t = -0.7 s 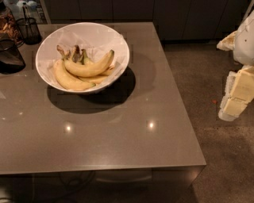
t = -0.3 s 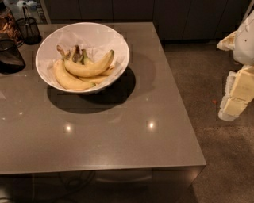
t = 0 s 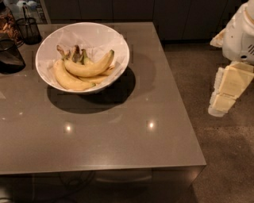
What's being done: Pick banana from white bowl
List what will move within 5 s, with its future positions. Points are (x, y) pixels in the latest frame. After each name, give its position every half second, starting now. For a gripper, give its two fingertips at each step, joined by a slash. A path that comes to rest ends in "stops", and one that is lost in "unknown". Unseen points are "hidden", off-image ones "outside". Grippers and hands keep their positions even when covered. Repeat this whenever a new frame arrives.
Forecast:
white robot gripper with beige fingers: (216, 114)/(211, 44) (192, 100)/(189, 36) (174, 92)/(172, 32) (160, 86)/(160, 29) (150, 81)/(150, 26) (135, 75)/(136, 24) (119, 69)/(121, 22) (106, 66)/(109, 22) (96, 68)/(101, 26) (87, 70)/(95, 29) (85, 71)/(93, 31)

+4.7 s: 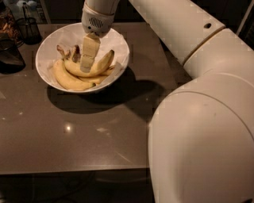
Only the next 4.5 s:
yellow banana: (88, 68) (88, 68) (88, 68) (88, 68) (88, 68) (88, 68) (88, 69) (89, 65) (92, 59) (103, 64)
white robot gripper with beige fingers: (85, 71)/(93, 29) (85, 71)/(93, 32) (85, 71)/(93, 34) (86, 73)/(93, 38) (86, 77)/(93, 45) (88, 78)/(91, 58) (88, 78)/(91, 63) (89, 74)/(92, 60) (93, 71)/(97, 54) (106, 78)/(108, 59)

